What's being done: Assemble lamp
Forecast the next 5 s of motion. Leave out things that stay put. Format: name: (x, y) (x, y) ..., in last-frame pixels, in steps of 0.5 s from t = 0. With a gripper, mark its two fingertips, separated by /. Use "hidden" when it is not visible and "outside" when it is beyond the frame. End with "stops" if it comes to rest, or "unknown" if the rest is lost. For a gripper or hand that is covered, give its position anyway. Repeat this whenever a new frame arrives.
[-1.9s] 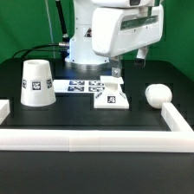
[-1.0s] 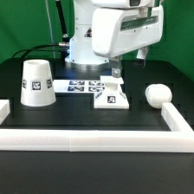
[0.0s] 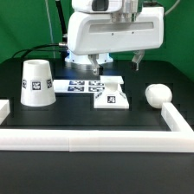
white lamp base: (111, 95) (111, 95) (111, 95) (111, 95) (111, 95) (111, 95) (111, 95) (111, 95) (112, 95) (116, 99) (121, 104)
gripper: (101, 74)/(131, 71) (98, 75)/(129, 74) (97, 75)/(128, 75) (94, 75)/(124, 75) (97, 78)/(126, 77) (98, 79)/(127, 78) (97, 83)/(125, 82) (100, 86)/(121, 85) (100, 86)/(121, 85) (103, 89)/(125, 88) (109, 96)/(133, 95)

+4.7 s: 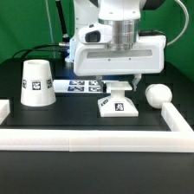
white lamp base: (118, 101) (123, 106) (127, 111) (132, 116) (142, 120) (151, 123) (153, 124) stops
gripper: (106, 92)/(129, 91) (111, 100)/(135, 98) (115, 105)/(141, 104) (117, 106)/(143, 104) (130, 111)/(156, 109) (140, 115)/(167, 113) (140, 115)/(168, 113) (132, 105)/(166, 102) (135, 91)/(166, 89) (148, 88)/(177, 85) (147, 90)/(176, 87)

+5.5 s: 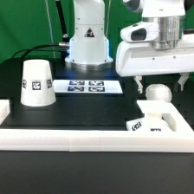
white lamp bulb: (158, 95) (158, 95) (158, 95) (158, 95) (157, 95) (155, 95) (154, 95) (152, 91) (150, 81) (149, 76) (149, 77)
gripper: (146, 93)/(176, 91) (145, 91)/(174, 90) (147, 89)/(176, 88) (145, 91)/(173, 91) (144, 93)/(172, 93) (142, 96)/(170, 96) (140, 100)/(167, 100) (142, 100)/(164, 100) (139, 92)/(162, 90) (135, 78)/(159, 76) (136, 85)/(160, 82)

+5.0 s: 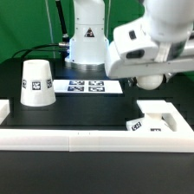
white lamp bulb: (149, 77) (146, 74) (145, 75) (142, 80) (148, 68) (149, 66) (148, 64) (151, 61) (154, 60) (155, 62) (156, 63)
gripper: (136, 85)/(160, 82) (133, 80)/(159, 77) (132, 79)/(159, 76) (130, 82)/(156, 79) (138, 69)/(165, 66) (135, 70)/(162, 67) (136, 64)/(164, 62) (141, 60)/(169, 58) (141, 56)/(170, 55) (142, 65)/(170, 64) (146, 67)/(173, 66)

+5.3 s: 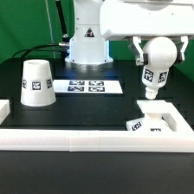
white lamp bulb: (158, 64) (159, 64) (160, 64) (159, 68) (159, 72) (160, 77) (159, 79) stops
gripper: (146, 64)/(174, 63) (146, 63)/(175, 63) (150, 62)/(178, 62) (147, 66)/(175, 66) (148, 68)/(176, 68) (149, 74)/(176, 74) (148, 77)/(175, 77) (143, 75)/(175, 75) (143, 67)/(177, 68) (142, 68)/(176, 68) (146, 75)/(178, 72)

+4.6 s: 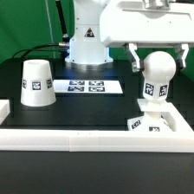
gripper: (143, 70)/(177, 70) (145, 77)/(177, 72) (144, 78)/(176, 73) (146, 75)/(173, 71) (146, 76)/(174, 71) (144, 74)/(176, 72) (145, 72)/(176, 74) (148, 72)/(173, 76) (143, 72)/(177, 76) (140, 74)/(179, 74) (139, 77)/(177, 73)

